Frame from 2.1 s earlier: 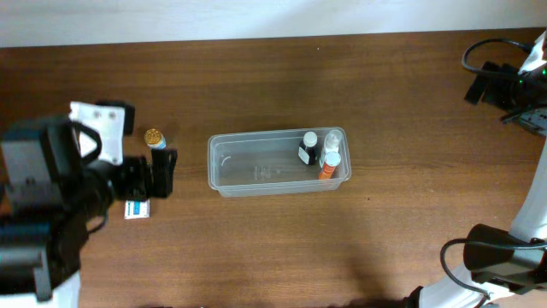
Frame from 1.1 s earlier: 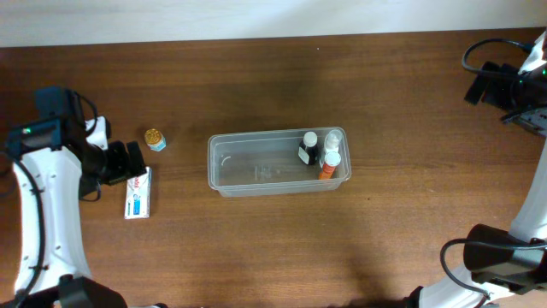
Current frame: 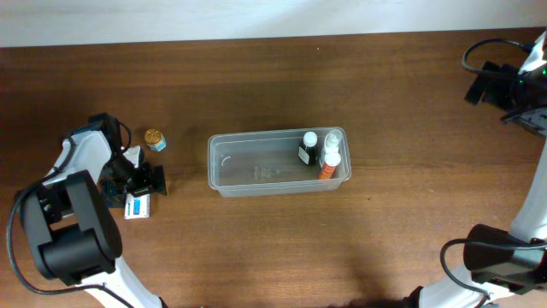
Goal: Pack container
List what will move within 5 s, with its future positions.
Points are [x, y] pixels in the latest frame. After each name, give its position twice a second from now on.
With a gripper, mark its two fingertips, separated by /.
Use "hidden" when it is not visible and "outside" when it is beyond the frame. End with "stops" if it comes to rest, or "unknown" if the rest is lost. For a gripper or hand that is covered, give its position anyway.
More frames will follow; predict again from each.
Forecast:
white and blue Panadol box: [138, 192] [142, 192] [146, 184] [147, 173] [157, 153] [203, 138] [245, 144] [259, 155] [261, 158] [268, 157] [275, 158]
robot's left gripper: [130, 206]/[167, 195] [138, 204]/[158, 198] [140, 192]/[158, 185] [147, 188]/[162, 182] [150, 162]/[165, 157] [195, 145]/[211, 148] [241, 141]/[251, 154] [248, 150]/[252, 163] [252, 152]/[255, 165] [260, 149]/[262, 162] [270, 154]/[271, 167]

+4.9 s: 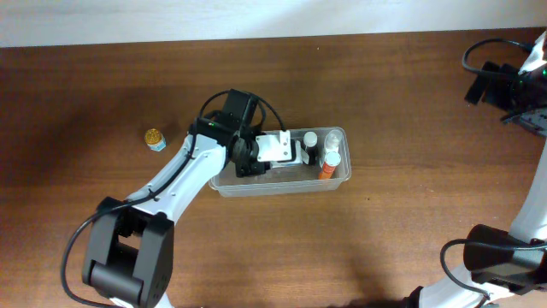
white and blue Panadol box: [275, 157] [275, 163] [273, 167] stops
robot's left gripper: [269, 153]/[270, 166] [270, 159]/[270, 172] [270, 157]/[270, 177] [270, 144]/[273, 167] [231, 97]/[263, 135] [134, 93]/[185, 101] [132, 145]/[172, 135] [126, 133]/[166, 124] [133, 139]/[171, 131] [141, 148]/[176, 141] [151, 145]/[169, 142]

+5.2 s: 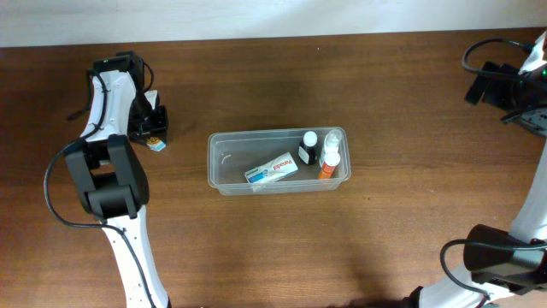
small jar with gold lid: [155, 141] [155, 145] [173, 125] [191, 105] hidden hidden hidden hidden hidden [235, 170] [235, 170]
robot's left gripper: [153, 145]/[166, 142] [153, 150]/[166, 147] [158, 132]/[173, 129] [185, 106]/[202, 107] [232, 155]/[248, 160] [231, 165]/[245, 169] [229, 163]/[244, 166] [228, 169]/[243, 171] [226, 169]/[245, 171] [224, 168]/[246, 171] [209, 139]/[252, 144]

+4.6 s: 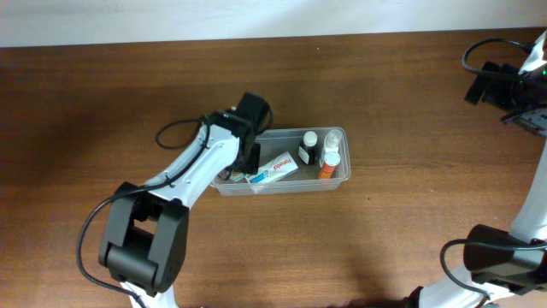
robot's left gripper: [223, 163]/[247, 166] [199, 144]/[246, 149] [169, 184]/[221, 190] [174, 130]/[227, 133] [136, 151]/[185, 144] [146, 175]/[191, 175] [147, 186]/[190, 186] [145, 198]/[188, 196] stops
robot's right gripper: [472, 98]/[520, 122] [472, 99]/[520, 122] [472, 98]/[520, 122] [472, 99]/[520, 122] [472, 98]/[520, 122] [472, 98]/[520, 122] [472, 98]/[520, 122] [472, 98]/[520, 122] [472, 98]/[520, 122] [472, 98]/[520, 122] [449, 92]/[502, 109]

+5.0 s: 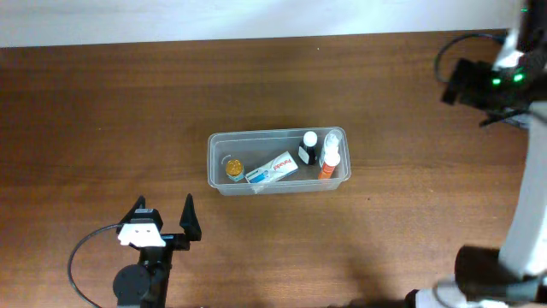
robot's right gripper: [449, 92]/[502, 109] [427, 49]/[488, 58] [403, 140]/[459, 132] [391, 183]/[442, 172] [385, 181]/[433, 173] [375, 190]/[419, 183] stops

